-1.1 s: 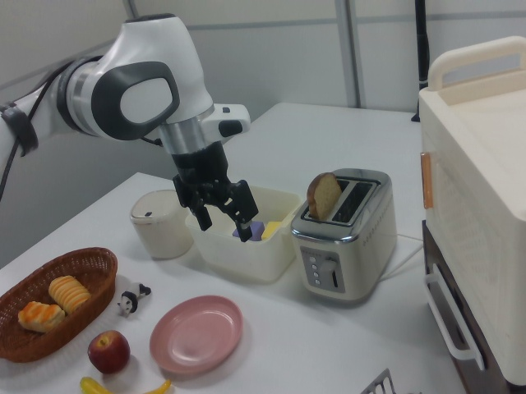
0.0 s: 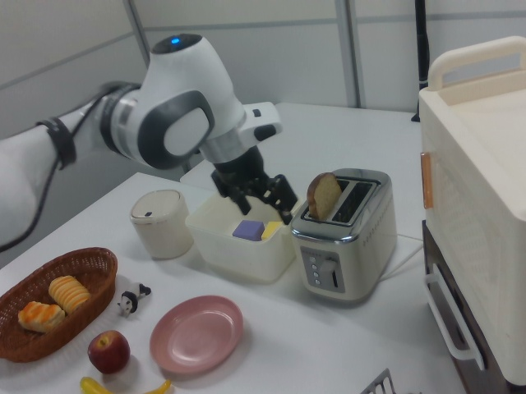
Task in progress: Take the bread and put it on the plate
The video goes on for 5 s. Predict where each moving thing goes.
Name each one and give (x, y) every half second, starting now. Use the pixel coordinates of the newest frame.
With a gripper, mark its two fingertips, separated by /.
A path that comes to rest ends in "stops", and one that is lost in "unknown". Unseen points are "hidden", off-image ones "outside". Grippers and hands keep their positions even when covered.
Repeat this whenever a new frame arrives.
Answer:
slice of bread: (326, 209) (327, 209) (328, 209) (330, 202) (332, 181) (334, 160) (305, 185) (275, 211) (229, 249) (180, 289) (168, 321)
gripper: (288, 221)/(250, 212) (319, 218)/(282, 212) (335, 213)/(305, 209) (324, 211)/(317, 210) (326, 200)/(322, 200) (320, 162)/(316, 161) (302, 141)/(298, 140) (263, 204)/(258, 203) (217, 247)/(211, 247) (175, 279)/(169, 278) (169, 305)/(159, 304)

